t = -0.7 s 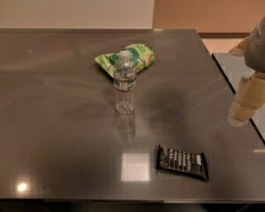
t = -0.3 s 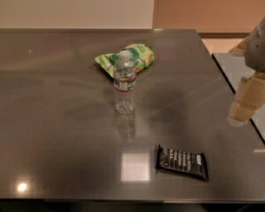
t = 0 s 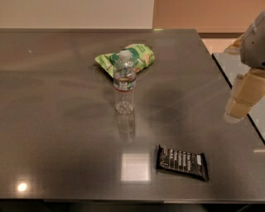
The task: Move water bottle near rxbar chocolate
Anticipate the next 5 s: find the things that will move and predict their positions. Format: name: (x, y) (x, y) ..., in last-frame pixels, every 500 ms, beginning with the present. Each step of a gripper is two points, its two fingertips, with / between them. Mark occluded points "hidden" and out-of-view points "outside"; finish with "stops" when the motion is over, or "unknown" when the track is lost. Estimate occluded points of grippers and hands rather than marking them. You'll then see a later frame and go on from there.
clear plastic water bottle: (125, 83) (125, 83) (125, 83) (125, 83) (125, 83) (125, 83) (125, 83) (126, 82) (132, 78) (141, 75) (156, 78)
robot gripper: (231, 119)/(226, 51) (204, 105)/(204, 46) (178, 96)/(181, 45) (157, 90)/(162, 45) (142, 89)/(148, 46) (133, 90)/(140, 49) (126, 91)/(133, 53) (123, 87)/(131, 56) (129, 79)/(134, 57) (139, 71)/(142, 56) (154, 75)/(158, 59)

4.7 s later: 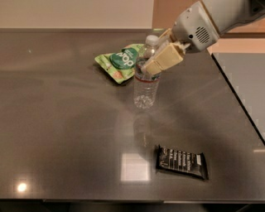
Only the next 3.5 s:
clear plastic water bottle: (147, 73) (160, 80) (173, 87) (183, 95) (187, 104) (189, 110) stops
robot gripper: (145, 70)/(149, 55) (159, 78)/(162, 61) (173, 86)/(176, 67) (183, 94)/(187, 75) (187, 104)/(190, 84) (190, 112)/(193, 89) (191, 113)/(193, 88) (191, 114)/(193, 87)

